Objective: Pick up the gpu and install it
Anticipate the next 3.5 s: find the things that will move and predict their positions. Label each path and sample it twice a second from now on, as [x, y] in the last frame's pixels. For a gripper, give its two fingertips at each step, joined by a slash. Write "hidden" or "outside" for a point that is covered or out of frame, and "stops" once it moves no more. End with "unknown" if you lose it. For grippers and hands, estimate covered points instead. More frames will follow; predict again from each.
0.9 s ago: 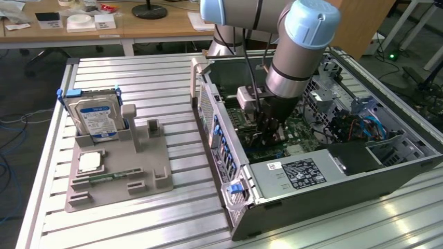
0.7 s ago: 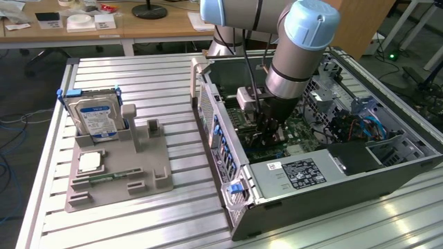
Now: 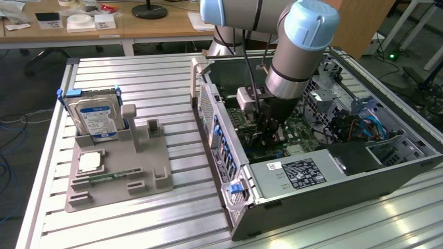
gripper: [258, 142]/[260, 148] [258, 140]/[261, 148] [260, 136]/[263, 144] [261, 131]/[265, 140] [262, 129]/[266, 137] [264, 131]/[265, 135] [266, 129]/[266, 130] [266, 129]/[266, 130]

